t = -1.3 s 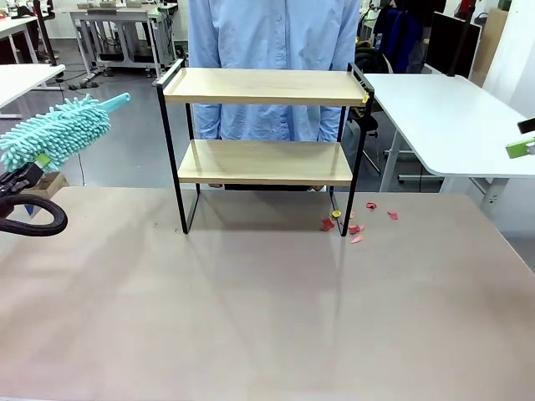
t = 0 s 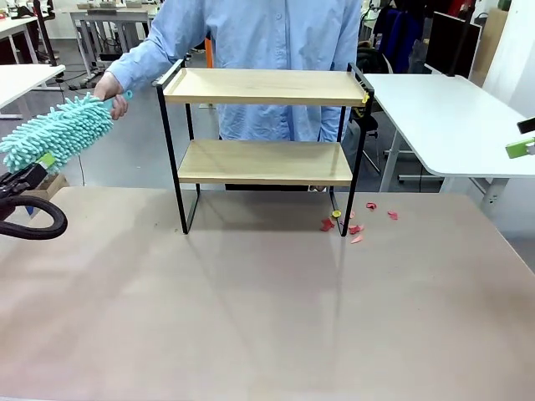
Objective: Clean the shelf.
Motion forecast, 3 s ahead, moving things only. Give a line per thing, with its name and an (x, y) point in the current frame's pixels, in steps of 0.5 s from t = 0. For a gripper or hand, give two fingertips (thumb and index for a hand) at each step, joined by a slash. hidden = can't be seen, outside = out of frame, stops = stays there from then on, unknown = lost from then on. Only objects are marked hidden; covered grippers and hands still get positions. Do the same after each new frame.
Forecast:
turquoise microfiber duster: (59, 134) (62, 136) (64, 137) (74, 140) (80, 140) (70, 135) (82, 148)
human hand: (96, 102)/(114, 116) (97, 102)/(115, 116) (100, 103)/(118, 117) (109, 105)/(125, 120) (118, 106)/(133, 122) (113, 107)/(125, 120) (115, 124)/(125, 127)
robot's left gripper: (53, 159)/(35, 161) (20, 137)/(4, 142) outside stops

